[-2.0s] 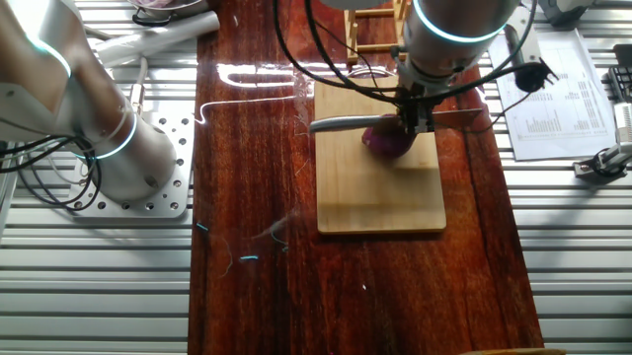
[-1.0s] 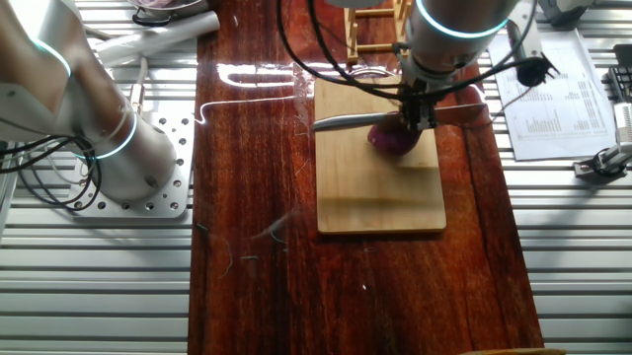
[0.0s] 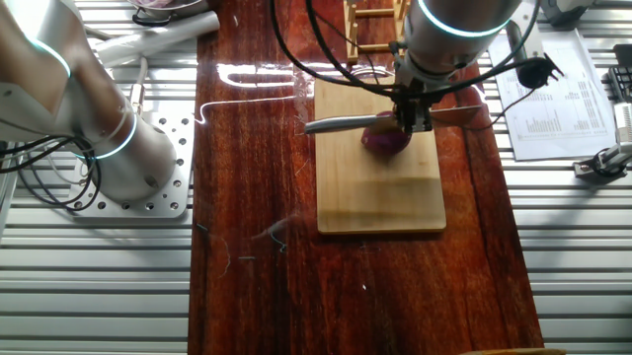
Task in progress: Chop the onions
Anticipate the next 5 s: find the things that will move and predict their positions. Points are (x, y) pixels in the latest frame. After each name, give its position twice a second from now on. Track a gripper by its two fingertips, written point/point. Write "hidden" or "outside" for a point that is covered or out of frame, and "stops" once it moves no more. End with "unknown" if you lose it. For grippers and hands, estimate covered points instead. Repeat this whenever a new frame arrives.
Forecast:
steel kitchen knife: (393, 120) (393, 119) (394, 110) (393, 107) (392, 109) (391, 111) (389, 113) (390, 114) (392, 116) (396, 116) (397, 115)
gripper: (398, 122)/(398, 123) (399, 120)/(399, 120) (398, 109)/(398, 110) (398, 104)/(398, 105) (398, 110)/(398, 110) (394, 112)/(394, 113) (394, 114)/(394, 114) (394, 114)/(395, 115) (397, 117)/(397, 117) (401, 120)/(401, 121) (401, 120)/(401, 120)

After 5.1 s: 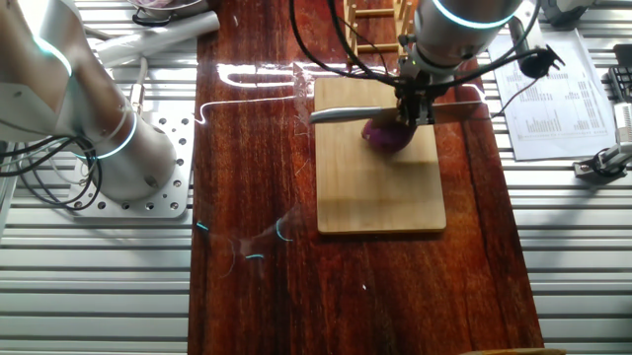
gripper: (400, 118)/(400, 119) (399, 117)/(399, 118) (400, 121)/(400, 121) (402, 121)/(402, 121) (401, 121)/(401, 121) (398, 120)/(398, 120) (396, 125)/(396, 126) (396, 124)/(396, 124) (397, 130)/(397, 130) stops

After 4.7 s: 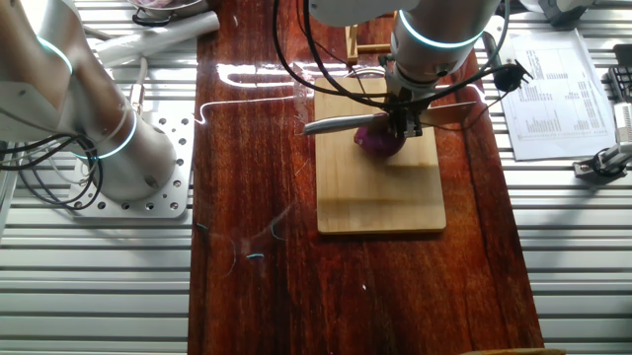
steel kitchen knife: (390, 120) (389, 119) (383, 125) (378, 129) (375, 131) (374, 131) (374, 130) (374, 126) (375, 123) (381, 123) (387, 122)
gripper: (392, 130)/(392, 131) (389, 130)/(389, 130) (387, 126)/(389, 135) (385, 125)/(387, 134) (380, 125)/(382, 135) (377, 122)/(379, 132) (375, 118)/(377, 128) (374, 119)/(375, 124) (375, 121)/(375, 121) (383, 122)/(383, 123) (393, 118)/(393, 119)

